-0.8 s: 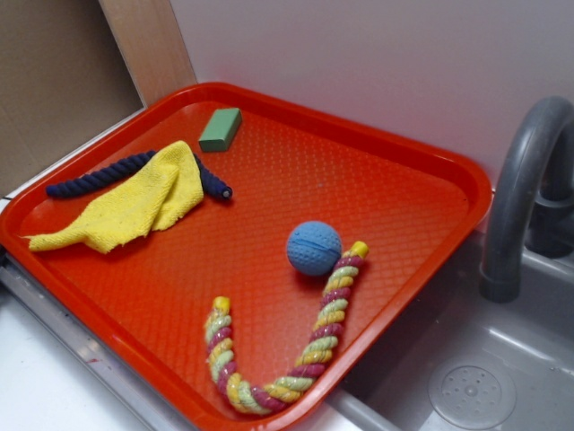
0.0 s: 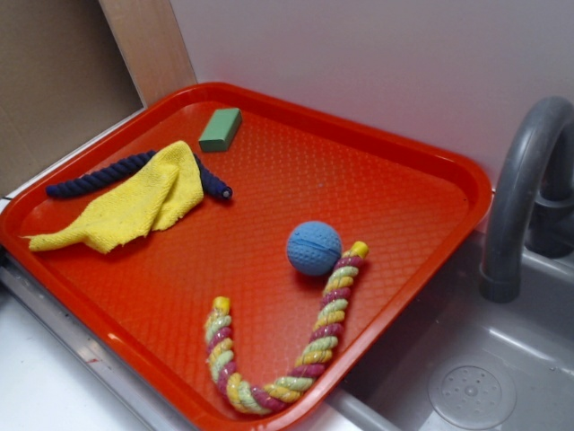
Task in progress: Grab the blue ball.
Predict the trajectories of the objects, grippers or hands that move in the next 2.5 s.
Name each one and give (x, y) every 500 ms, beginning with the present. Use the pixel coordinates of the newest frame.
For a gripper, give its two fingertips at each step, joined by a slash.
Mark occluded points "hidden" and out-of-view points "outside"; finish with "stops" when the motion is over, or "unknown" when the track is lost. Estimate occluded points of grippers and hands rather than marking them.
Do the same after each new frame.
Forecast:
blue ball: (314, 248) (314, 248) (314, 248) (318, 247) (320, 247) (296, 240)
robot's right gripper: outside (135, 62)/(123, 104) (260, 160)/(230, 209) (327, 229)/(306, 284) (343, 244)/(328, 294) (316, 249)/(305, 284)

